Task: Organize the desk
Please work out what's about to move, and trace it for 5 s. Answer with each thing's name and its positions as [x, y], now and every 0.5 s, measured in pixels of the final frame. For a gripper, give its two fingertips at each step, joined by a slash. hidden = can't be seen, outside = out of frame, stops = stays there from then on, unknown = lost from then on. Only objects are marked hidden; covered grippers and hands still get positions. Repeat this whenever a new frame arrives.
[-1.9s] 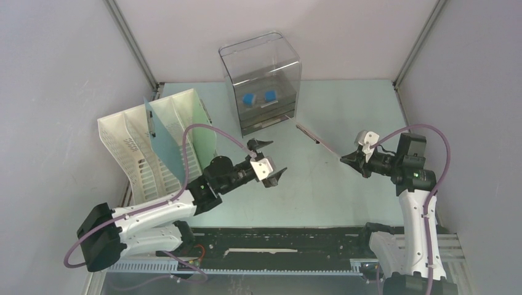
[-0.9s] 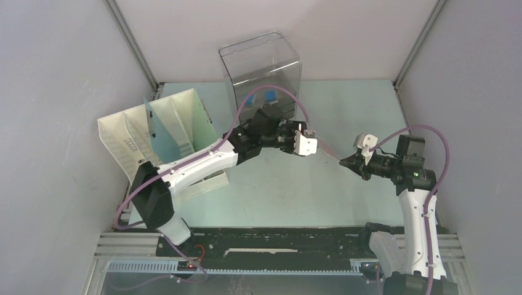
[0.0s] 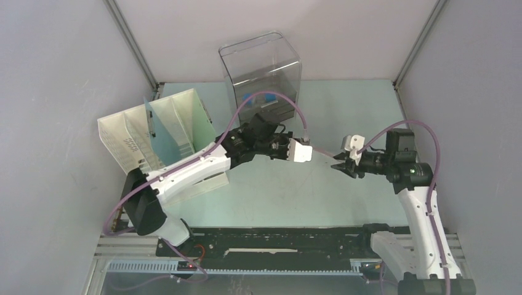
pink clipboard: [314, 152] [307, 155] [304, 160] [308, 163] [309, 166] [309, 167] [307, 169] [305, 171] [292, 177] [258, 179] [214, 151]
robot's left gripper: [297, 148]/[297, 149] [290, 157]/[290, 158] [271, 130]/[284, 155] [254, 143]/[267, 163] [267, 156]/[275, 175] [268, 152]/[277, 169] [278, 155]/[282, 173] [283, 165]/[283, 171] [280, 170]/[280, 170] [251, 165]/[251, 165] [199, 138]/[199, 138]
robot's right gripper: [331, 166]/[332, 159] [322, 160]/[322, 160] [322, 162]/[322, 162] [334, 150]/[334, 150] [334, 153]/[334, 153] [334, 152]/[334, 152] [331, 154]/[331, 154] [329, 155]/[329, 155] [329, 163]/[328, 151] stops

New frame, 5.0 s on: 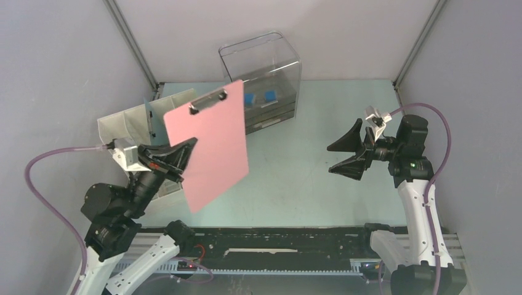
pink clipboard: [210, 147] [150, 118] [124, 112] [106, 112] [136, 127] [148, 137] [154, 147] [155, 151] stops
blue clipboard: [166, 144] [166, 144] [166, 144] [166, 144] [166, 144] [167, 144] [168, 144] [171, 144] [176, 143] stops
robot's left gripper: [197, 136]/[197, 136] [139, 109]/[139, 109] [90, 105]/[90, 105] [92, 98]/[92, 98] [133, 111]/[133, 111] [141, 124]/[141, 124] [145, 124]/[147, 123] [141, 129]/[148, 127] [130, 133]/[158, 122] [127, 133]/[153, 120] [139, 135]/[151, 128]

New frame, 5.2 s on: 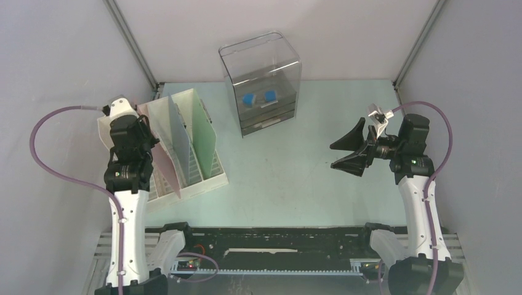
pink clipboard: [157, 152] [152, 141] [156, 146] stops
robot's left gripper: [142, 132]/[142, 132] [134, 130]/[134, 130] [146, 138]/[148, 138] [131, 137]/[159, 127] [162, 133]/[187, 133] [197, 139]/[215, 146] [221, 130]/[241, 140] [205, 102]/[227, 108] [210, 105]/[231, 113] [217, 109]/[237, 118] [218, 107]/[237, 117]
robot's right gripper: [331, 163]/[330, 146] [331, 163]/[330, 146] [331, 163]/[331, 146] [332, 162]/[331, 145] [335, 159]/[335, 143] [342, 153]/[345, 139] [362, 137]/[365, 133] [355, 120]/[374, 112] [353, 133]/[367, 125] [356, 127]/[370, 123] [357, 129]/[371, 123]

